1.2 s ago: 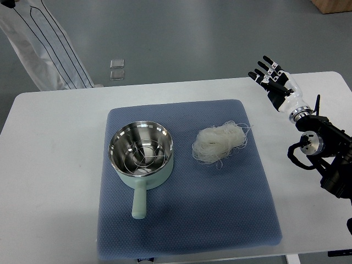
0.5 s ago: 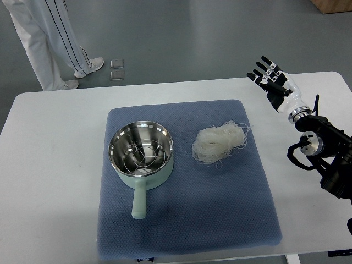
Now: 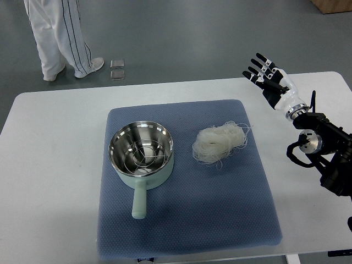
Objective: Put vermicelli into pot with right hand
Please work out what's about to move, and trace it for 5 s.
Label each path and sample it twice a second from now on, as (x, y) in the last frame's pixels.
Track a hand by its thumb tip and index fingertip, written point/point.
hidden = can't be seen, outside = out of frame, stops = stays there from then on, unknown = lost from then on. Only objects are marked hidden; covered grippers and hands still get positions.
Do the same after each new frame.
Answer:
white vermicelli bundle: (219, 142) (219, 142) (219, 142) (219, 142) (219, 142) (220, 143) (217, 135) (184, 102) (140, 117) (137, 138) (137, 150)
right robot hand: (256, 82)/(257, 54) (238, 73)/(233, 41) (233, 100)/(217, 72) (228, 127)/(202, 104) (225, 150)/(190, 131) (226, 155)/(197, 139) (215, 142)/(196, 130) (179, 104)/(161, 86) (133, 118)/(111, 100) (138, 135)/(108, 116) (151, 141)/(109, 119)

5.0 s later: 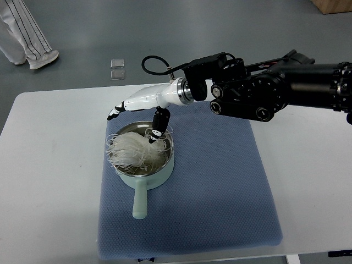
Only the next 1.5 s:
right robot hand: (151, 141)/(108, 119) (184, 111)/(164, 90) (216, 81)/(220, 61) (236, 63)/(254, 44)

